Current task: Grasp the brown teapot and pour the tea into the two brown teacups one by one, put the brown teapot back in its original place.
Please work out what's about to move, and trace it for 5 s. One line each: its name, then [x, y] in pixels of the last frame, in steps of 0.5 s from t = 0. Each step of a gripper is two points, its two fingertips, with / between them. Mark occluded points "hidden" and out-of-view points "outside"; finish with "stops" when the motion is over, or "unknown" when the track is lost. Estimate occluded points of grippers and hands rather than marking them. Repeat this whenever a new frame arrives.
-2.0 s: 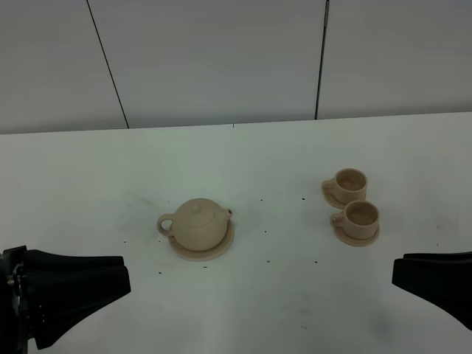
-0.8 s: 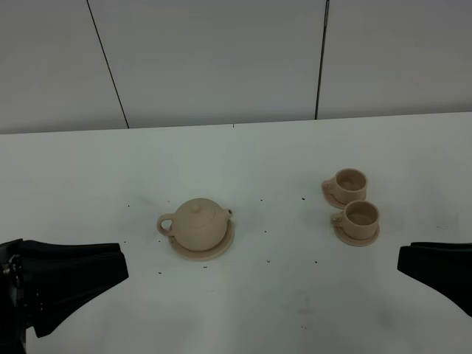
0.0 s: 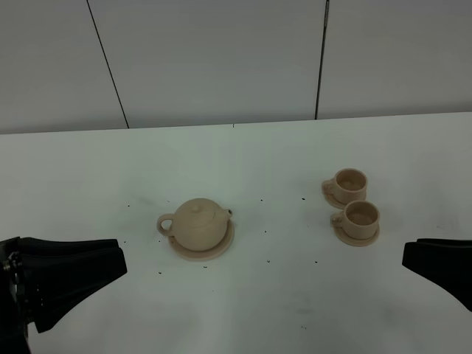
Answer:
left gripper: [125, 261]/[119, 249] [125, 261]/[119, 249] [125, 260]/[119, 248] [120, 245]/[114, 235] [116, 234]/[109, 224] [113, 229]/[106, 221] [112, 225]/[104, 218] [102, 216]/[94, 210] [88, 203]/[79, 199] [99, 185]/[91, 181] [114, 171]/[106, 165]
right gripper: [403, 254]/[416, 249] [403, 254]/[416, 249] [411, 238]/[425, 231] outside outside outside outside outside outside outside outside

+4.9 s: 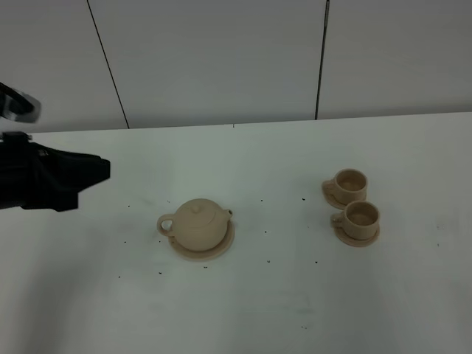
left gripper: [110, 170]/[102, 164] [137, 176]/[130, 167] [143, 187]/[137, 180] [164, 205]/[170, 197] [161, 212]/[174, 202] [136, 220]/[150, 203] [134, 226]/[147, 213] [146, 238]/[156, 227] [153, 228]/[160, 219] [159, 221]/[164, 212] [163, 222]/[167, 211]

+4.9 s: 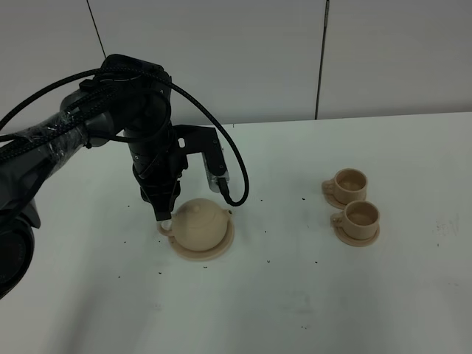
left gripper: [163, 220]/[167, 209] [162, 228]/[166, 215] [160, 232]/[165, 217] [158, 234]/[164, 218] [159, 238]/[164, 221] [159, 242]/[164, 225] [158, 242]/[164, 225] [159, 240]/[164, 224] [160, 239]/[165, 224] stops

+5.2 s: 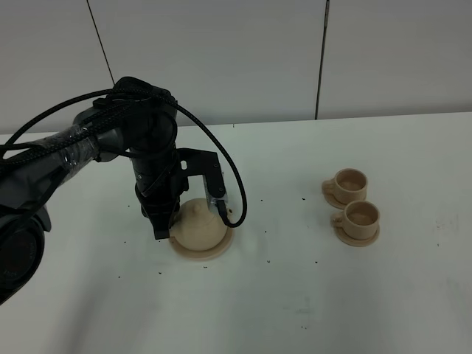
brown teapot: [198, 224] [199, 224] [201, 222] [202, 221] [206, 213] [215, 200] [232, 187] [241, 181] [260, 167] [276, 167] [286, 167]
left gripper: [162, 238]/[167, 227] [162, 238]/[167, 228] [165, 235]/[169, 226] [165, 235]/[170, 225] [168, 228]/[173, 218] [175, 218]/[182, 208] [189, 210]/[198, 197] [198, 207]/[208, 191] [216, 195]/[227, 176] [236, 193]/[246, 175] [246, 195]/[255, 175]

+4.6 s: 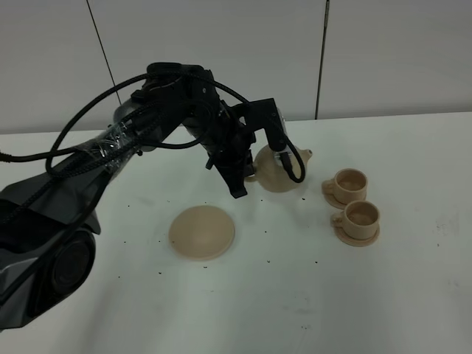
brown teapot: [279, 167] [288, 167] [294, 167] [291, 167] [289, 168] [286, 161] [286, 153] [295, 148] [306, 148] [311, 146] [315, 145]
left gripper: [240, 194]/[249, 176] [248, 196]/[256, 174] [252, 197]/[261, 173] [250, 196]/[260, 171] [247, 196]/[258, 169] [242, 188]/[254, 161] [241, 180]/[254, 152] [253, 172]/[263, 144] [268, 157]/[275, 137] [278, 145]/[282, 133] [285, 139]/[288, 129]

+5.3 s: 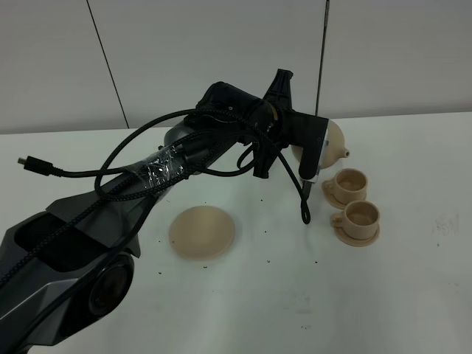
left gripper: [288, 135]/[291, 126] [294, 133]/[297, 125] [297, 131]/[301, 122] [299, 128]/[302, 120] [300, 125]/[304, 117] [301, 125]/[305, 117] [302, 124]/[306, 117] [303, 123]/[308, 116] [306, 122]/[311, 114] [309, 120]/[313, 113] [310, 119]/[315, 112]

